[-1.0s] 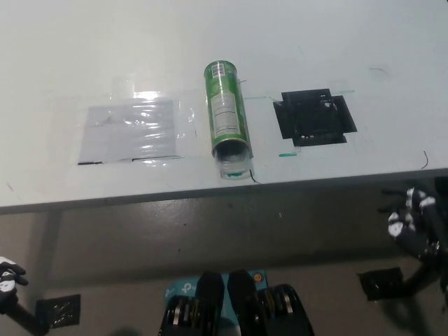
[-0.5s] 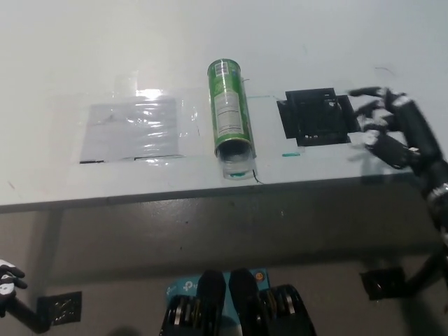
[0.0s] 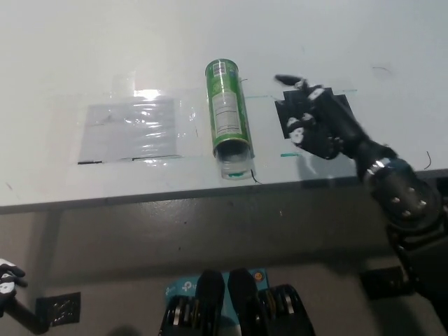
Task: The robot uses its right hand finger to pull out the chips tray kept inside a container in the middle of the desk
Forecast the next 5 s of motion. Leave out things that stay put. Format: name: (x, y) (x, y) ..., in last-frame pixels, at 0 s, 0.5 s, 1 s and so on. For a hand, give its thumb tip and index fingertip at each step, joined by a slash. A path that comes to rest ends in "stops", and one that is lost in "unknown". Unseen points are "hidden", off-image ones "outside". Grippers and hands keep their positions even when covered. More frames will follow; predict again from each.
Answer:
clear plastic chips tray: (229, 127) (229, 127) (229, 127) (230, 132) (232, 135) (235, 144) (235, 154) (230, 148) stops
left robot hand: (12, 275)/(25, 274) (13, 269)/(26, 268) (12, 270)/(25, 269) (12, 270)/(25, 268) (11, 269)/(24, 267) (9, 266)/(22, 264) (8, 265)/(21, 263) (8, 264)/(21, 262) (7, 266)/(20, 264) (6, 270)/(20, 268) (1, 275)/(13, 273)
right robot hand: (290, 117)/(274, 77) (254, 126)/(232, 110) (241, 168)/(218, 160) (242, 185)/(216, 172) (246, 192)/(221, 180) (254, 213)/(231, 199) (260, 240)/(238, 220) (276, 269)/(255, 247) (303, 246)/(282, 222) (375, 218)/(357, 190) (391, 225)/(378, 202)

